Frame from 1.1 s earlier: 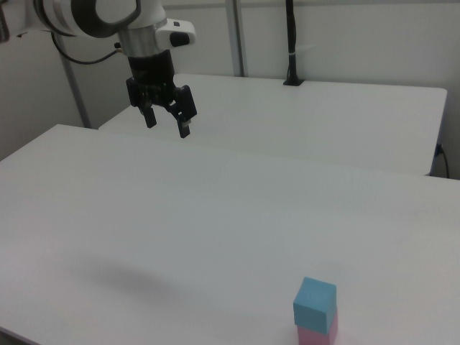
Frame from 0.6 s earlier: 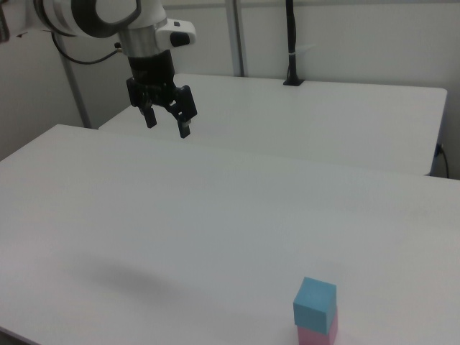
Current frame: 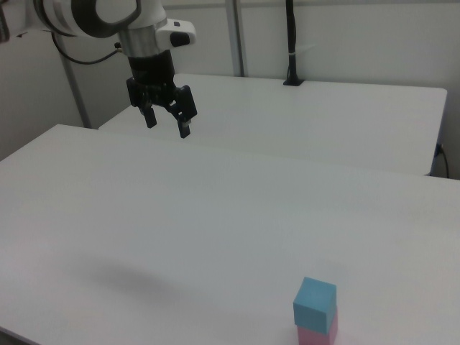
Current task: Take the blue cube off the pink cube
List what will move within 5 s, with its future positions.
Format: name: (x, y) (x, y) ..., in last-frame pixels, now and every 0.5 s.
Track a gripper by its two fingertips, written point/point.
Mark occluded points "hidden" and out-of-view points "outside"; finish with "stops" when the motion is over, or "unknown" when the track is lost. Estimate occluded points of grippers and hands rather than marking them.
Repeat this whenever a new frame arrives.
blue cube: (315, 305) (315, 305) (315, 305) (315, 305) (315, 305) (315, 305) (298, 280) (276, 248) (262, 245) (249, 244) (239, 243)
black robot gripper: (152, 127)/(185, 137) (180, 151)/(223, 158) (213, 186)/(263, 192) (255, 242)/(307, 251) (281, 278)/(332, 290) (288, 292)/(338, 304) (276, 275)/(319, 286) (258, 249)/(293, 258) (246, 245)/(277, 254) (234, 243)/(262, 251) (219, 228)/(245, 237)

